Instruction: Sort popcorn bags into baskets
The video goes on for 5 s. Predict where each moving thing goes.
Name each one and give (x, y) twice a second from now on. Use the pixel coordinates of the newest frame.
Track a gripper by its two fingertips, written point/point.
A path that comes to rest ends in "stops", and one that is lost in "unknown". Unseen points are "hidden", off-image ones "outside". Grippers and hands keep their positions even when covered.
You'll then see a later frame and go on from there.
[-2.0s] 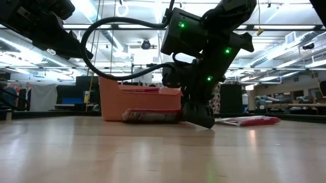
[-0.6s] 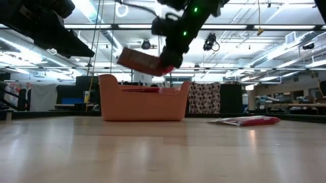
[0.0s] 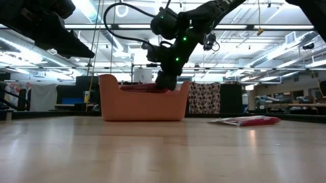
red popcorn bag: (247, 121) (247, 121) (247, 121) (247, 121) (243, 121) (233, 118) (216, 109) (195, 115) (195, 123) stops
robot's right gripper: (158, 88)/(159, 86) (162, 73)/(163, 68) (214, 92)/(213, 86) (265, 117)/(259, 110) (271, 126)/(265, 119) (255, 126)/(255, 126) (238, 102)/(238, 101) (194, 55)/(194, 55) (180, 64)/(180, 63) (200, 103)/(197, 95) (206, 114)/(202, 104)

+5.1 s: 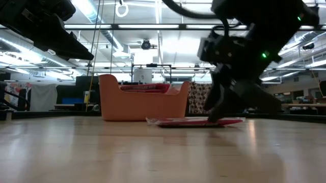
red popcorn bag: (195, 123) (193, 122) (181, 100) (169, 78) (152, 52) (151, 65) (151, 79) (151, 84) stops
robot's left gripper: (94, 57)/(89, 51) (94, 57)/(89, 51) (94, 57)/(89, 52) (94, 57)/(89, 52) (94, 57)/(89, 52) (94, 57)/(89, 52) (93, 58)/(89, 53) (91, 59)/(86, 54) (92, 56)/(87, 50) (94, 35)/(89, 27) (81, 27)/(74, 17)
robot's right gripper: (208, 118)/(204, 108) (210, 127)/(207, 117) (204, 123)/(204, 123) (184, 76)/(184, 76) (162, 42)/(162, 42) (157, 64)/(157, 64) (160, 71)/(162, 70) (182, 78)/(184, 76) (199, 76)/(202, 76) (215, 57)/(217, 60) (230, 42)/(231, 46)

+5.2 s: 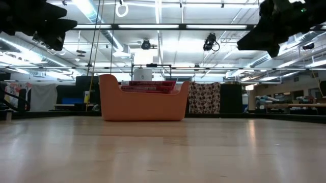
robot's left gripper: (77, 22)/(68, 11) (72, 22)/(63, 11) (76, 30)/(68, 20) (75, 28)/(66, 18) (60, 8)/outside (60, 25)/(44, 17) (59, 29)/(44, 21) stops
robot's right gripper: (236, 44)/(236, 48) (246, 53)/(246, 57) (252, 49)/(252, 52) (256, 39)/(255, 42) (261, 23)/(259, 26) (254, 42)/(253, 45) stops

